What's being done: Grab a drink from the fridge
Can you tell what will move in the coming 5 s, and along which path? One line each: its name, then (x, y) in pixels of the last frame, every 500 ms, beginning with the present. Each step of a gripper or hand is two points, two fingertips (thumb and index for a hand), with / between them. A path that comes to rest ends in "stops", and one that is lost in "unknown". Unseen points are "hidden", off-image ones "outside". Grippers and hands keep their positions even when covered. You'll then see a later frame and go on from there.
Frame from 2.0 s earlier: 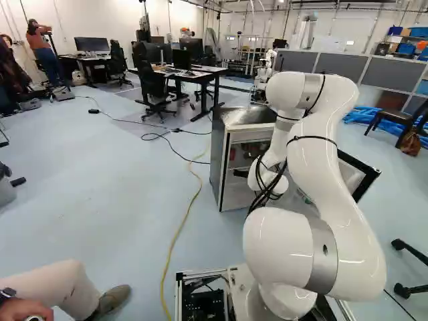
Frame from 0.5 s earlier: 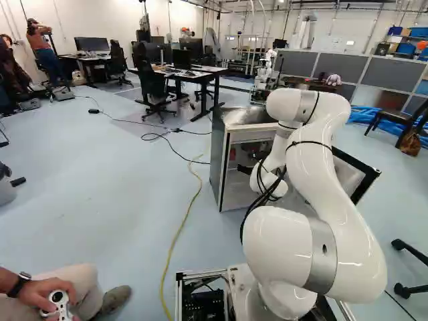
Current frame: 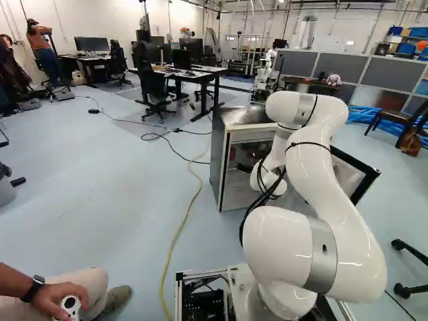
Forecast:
human hand: (69, 318)/(86, 307) (70, 319)/(89, 308) (72, 314)/(88, 308) (71, 306)/(89, 308) (71, 303)/(89, 308) (72, 305)/(89, 308) (73, 307)/(89, 308) (73, 310)/(90, 308) stops
robot's right gripper: (238, 161)/(257, 161) (237, 161)/(255, 159) (236, 161)/(253, 159) (235, 160)/(252, 157) (235, 160)/(251, 157) (236, 159)/(250, 157) (236, 160)/(249, 157) (236, 162)/(249, 159) (235, 160)/(247, 157) (232, 159)/(244, 155) (231, 157)/(243, 153)

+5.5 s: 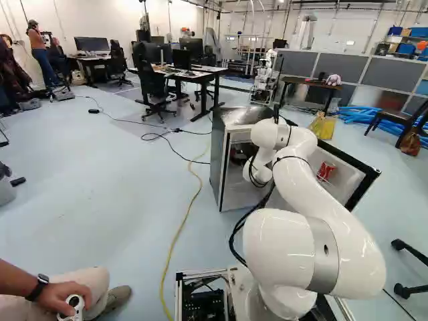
human hand: (74, 313)/(90, 307) (74, 312)/(90, 307) (74, 311)/(90, 307) (72, 314)/(90, 307) (70, 314)/(90, 306) (68, 316)/(90, 306) stops

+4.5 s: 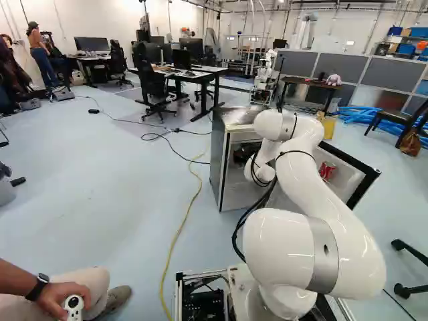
red soda can: (237, 157) (239, 158) (240, 159) (242, 161) (244, 164) (247, 166) (251, 166) (254, 165) (256, 162) (257, 157) (258, 153)
human hand: (66, 318)/(89, 308) (66, 318)/(89, 307) (59, 319)/(84, 307) (45, 320)/(75, 314) (33, 320)/(66, 317) (30, 318)/(61, 312) (32, 315)/(60, 309) (34, 315)/(61, 309) (36, 315)/(61, 309) (39, 314)/(62, 309) (41, 314)/(62, 309)
robot's right gripper: (234, 154)/(239, 152) (235, 156)/(240, 154) (236, 157)/(241, 156) (237, 158)/(243, 156) (240, 161)/(246, 161) (243, 162)/(249, 162) (247, 162)/(254, 162) (251, 162)/(258, 162) (252, 158)/(259, 158) (253, 153)/(261, 153) (254, 148)/(262, 148)

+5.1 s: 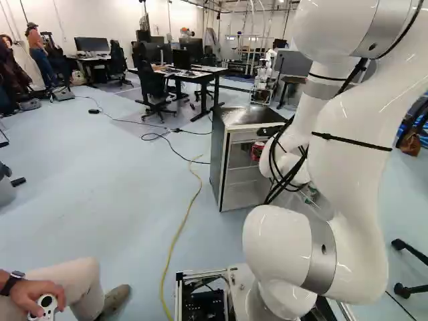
red soda can: (258, 152) (259, 148) (259, 144) (260, 139) (261, 134) (261, 128) (261, 123) (261, 119) (260, 118) hidden hidden
robot's right gripper: (254, 147)/(262, 147) (255, 143)/(263, 142) (255, 138)/(264, 138) (256, 134)/(264, 133) (256, 129)/(264, 128) (256, 124)/(265, 123) (257, 119)/(265, 117) (257, 114)/(265, 113) (256, 113)/(264, 111) stops

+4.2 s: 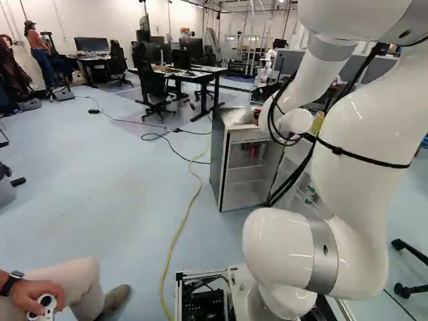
robot's right gripper: (256, 112)/(264, 111) (256, 111)/(264, 110) (256, 110)/(264, 110) (255, 110)/(263, 109) (254, 109)/(262, 109) (251, 109)/(259, 109) (248, 108)/(256, 108) (245, 107)/(253, 107) stops

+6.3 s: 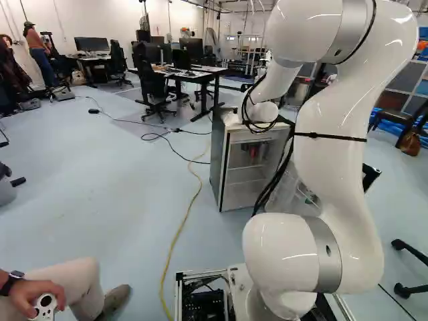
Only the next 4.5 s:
robot's right gripper: (237, 109)/(259, 110) (238, 112)/(260, 113) (240, 117)/(264, 117) (249, 128)/(275, 130) (260, 137)/(287, 142) (268, 144)/(297, 151) (276, 146)/(307, 154) (286, 136)/(316, 144) (295, 129)/(326, 137) (304, 128)/(335, 136)

